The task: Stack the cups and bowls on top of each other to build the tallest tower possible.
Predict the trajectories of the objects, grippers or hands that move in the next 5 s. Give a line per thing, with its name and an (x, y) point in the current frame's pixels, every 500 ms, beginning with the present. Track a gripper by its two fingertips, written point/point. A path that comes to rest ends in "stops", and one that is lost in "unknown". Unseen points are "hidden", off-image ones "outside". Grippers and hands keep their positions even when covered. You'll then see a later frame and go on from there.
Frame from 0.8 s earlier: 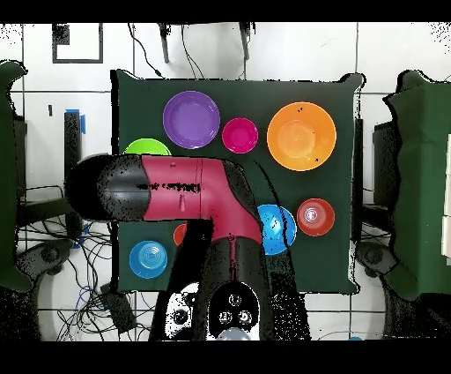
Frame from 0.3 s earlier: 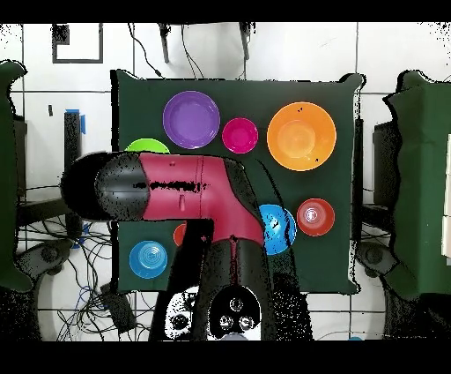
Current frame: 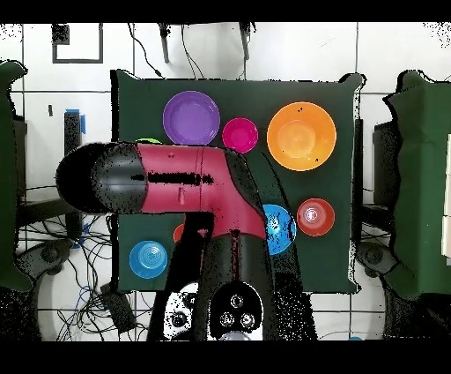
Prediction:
gripper: (154, 156)/(173, 159) (161, 130)/(180, 133) (169, 106)/(188, 109) (169, 84)/(188, 87) (170, 80)/(188, 83) (174, 89)/(191, 92) (175, 93)/(192, 96) (178, 93)/(195, 95) (184, 92)/(200, 95) (181, 94)/(197, 97) (179, 95)/(195, 98)

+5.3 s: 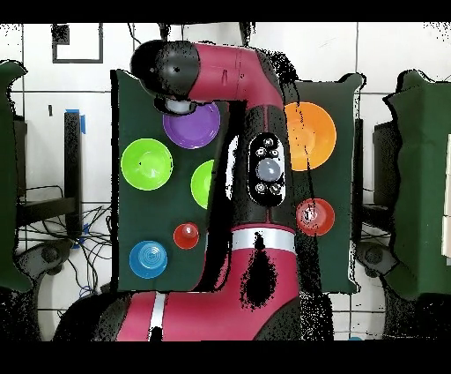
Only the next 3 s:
gripper: (179, 94)/(195, 97) (177, 92)/(194, 95) (176, 87)/(193, 90) (175, 88)/(192, 91) (177, 110)/(194, 113) (175, 129)/(191, 132) (165, 143)/(181, 147)

